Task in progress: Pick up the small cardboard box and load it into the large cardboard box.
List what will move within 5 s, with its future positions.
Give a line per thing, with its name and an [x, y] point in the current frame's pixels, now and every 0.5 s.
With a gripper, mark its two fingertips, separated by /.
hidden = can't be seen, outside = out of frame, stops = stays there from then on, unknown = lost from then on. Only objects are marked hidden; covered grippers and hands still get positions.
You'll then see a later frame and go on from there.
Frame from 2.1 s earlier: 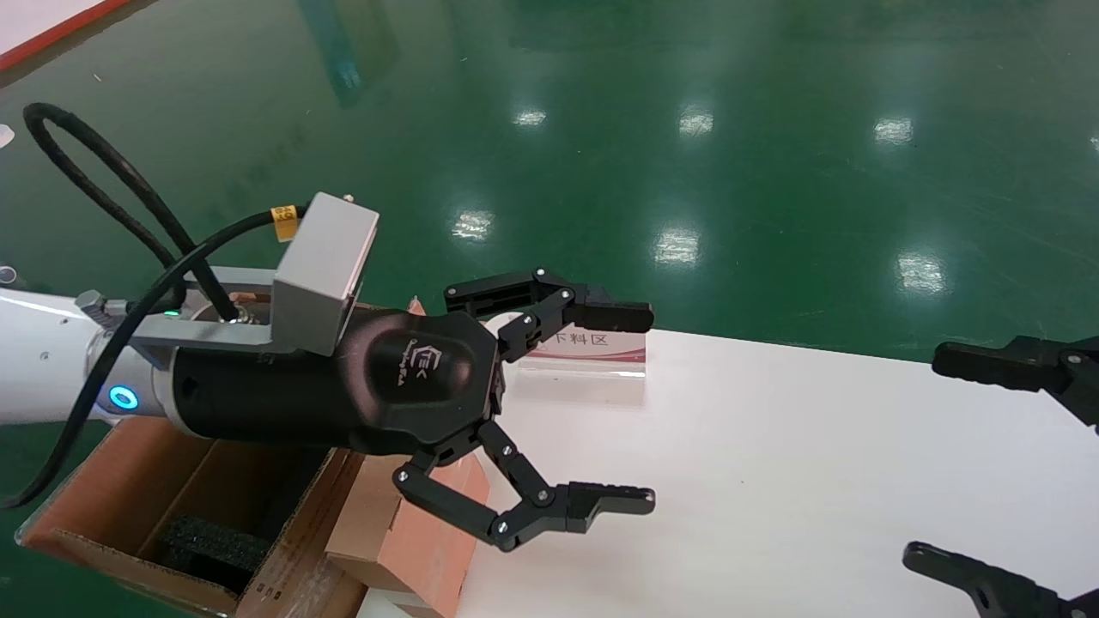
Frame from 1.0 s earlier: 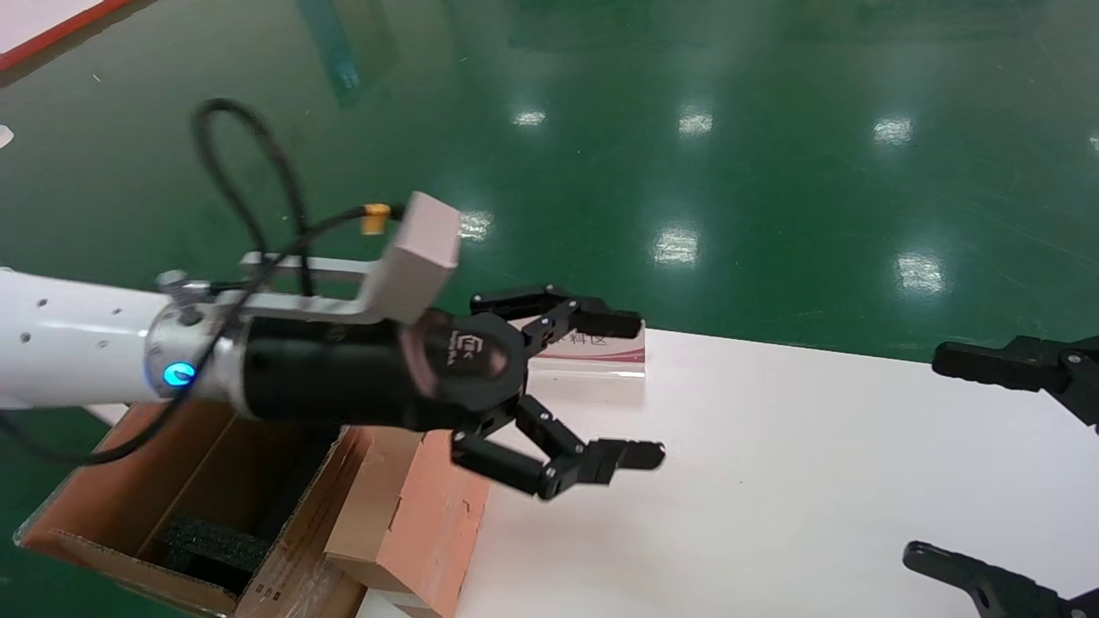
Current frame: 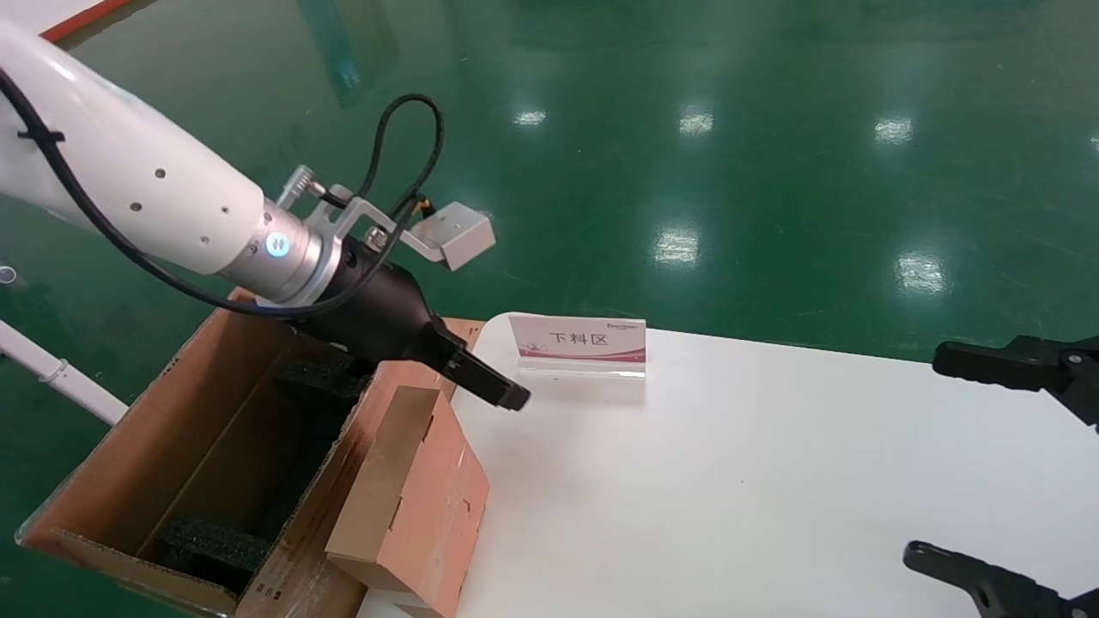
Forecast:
small cardboard box: [409, 501] [409, 501] [409, 501] [409, 501] [409, 501] [407, 499] [404, 496] [417, 439] [417, 194] [253, 201] [203, 300]
robot's left gripper: [535, 409]/[493, 359] [478, 414]/[431, 366] [445, 457]/[397, 409] [436, 492]/[389, 442] [435, 496]/[388, 447] [435, 493]/[391, 447] [431, 488]/[400, 455] [447, 432]/[431, 418] [425, 222]/[411, 214] [280, 190]/[266, 179] [225, 329]/[214, 319]
robot's right gripper: [1051, 584]/[1066, 394] [1051, 584]/[1066, 394] [1051, 584]/[1066, 394] [1051, 584]/[1066, 394] [1051, 583]/[1066, 394] [1046, 576]/[1061, 396] [1024, 542]/[1038, 412] [1007, 495]/[1014, 441] [1006, 472]/[1007, 461] stops

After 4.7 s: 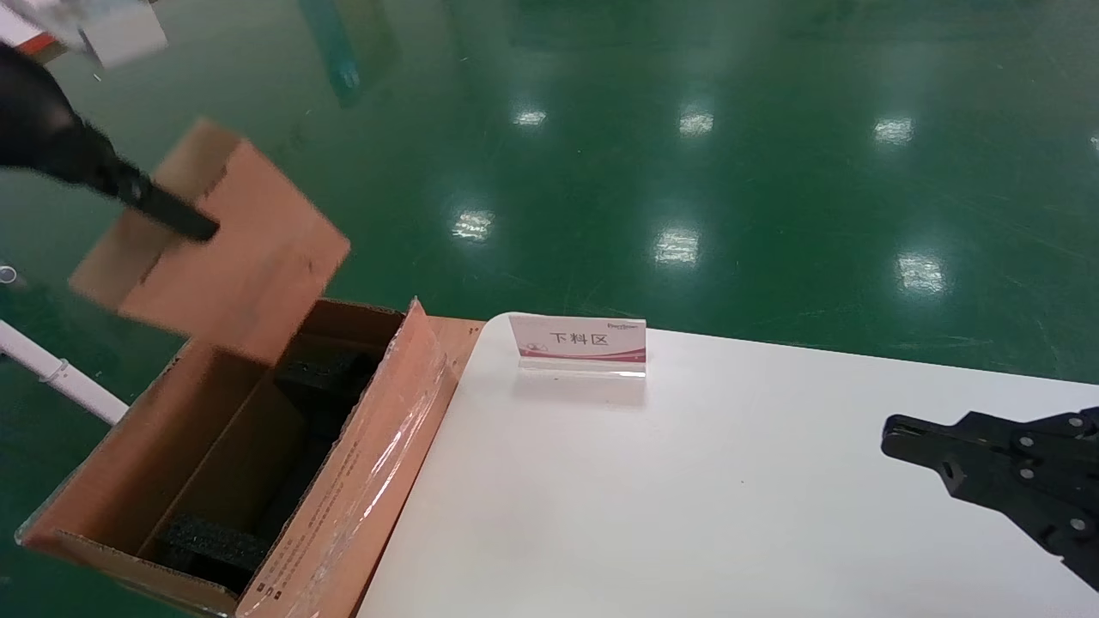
small cardboard box: [211, 242] [197, 339] [193, 407] [201, 428] [203, 431] [203, 431] [198, 421] [195, 414] [197, 417] stops
robot's left gripper: [246, 241]/[233, 230] [221, 360]/[209, 351] [232, 398]/[220, 392] [237, 423]/[226, 418] [239, 431]/[229, 427] [235, 415]/[226, 410] [227, 395]/[219, 391] [224, 382]/[216, 378] [224, 371]/[216, 367] [223, 386]/[215, 382] [217, 401]/[210, 397]
robot's right gripper: [1006, 471]/[1007, 462] [1006, 481]/[1009, 453] [1013, 517]/[1023, 426] [1037, 563]/[1052, 402] [1051, 582]/[1066, 394] stops

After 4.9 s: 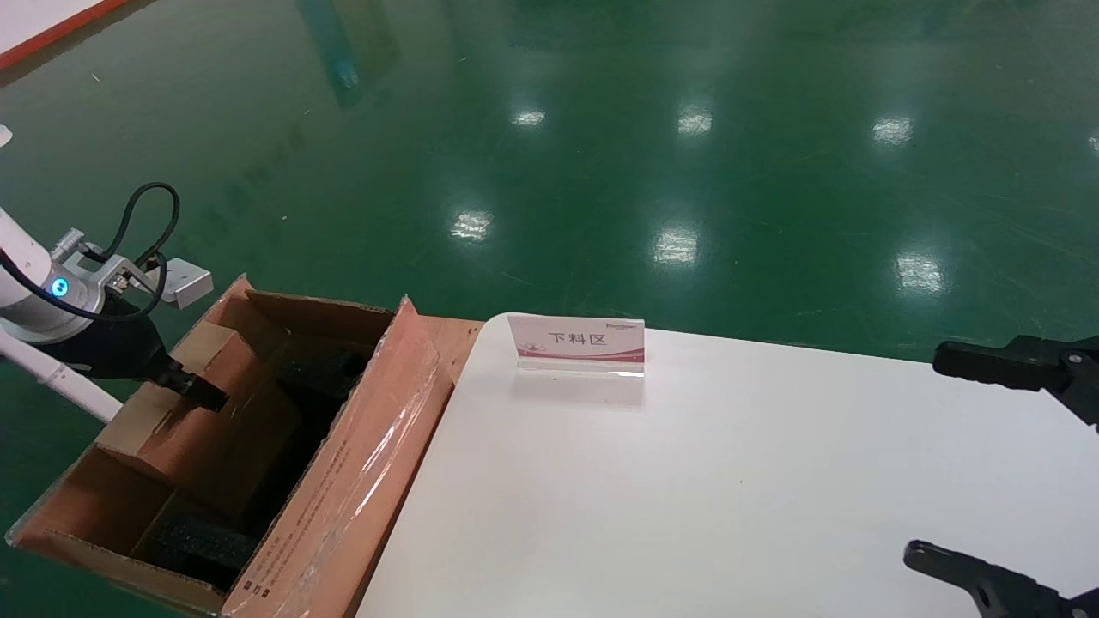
small cardboard box: [201, 422] [199, 422] [217, 440] [240, 461] [263, 483] stops
robot's left gripper: [219, 400]/[211, 395] [213, 402]/[205, 397] [218, 405]/[199, 393] [255, 387]/[218, 362] [360, 291]/[320, 256] [438, 279]/[401, 238] [555, 337]/[529, 280] [641, 399]/[625, 314] [674, 467]/[672, 338] [654, 522]/[662, 356] [653, 524]/[662, 356]

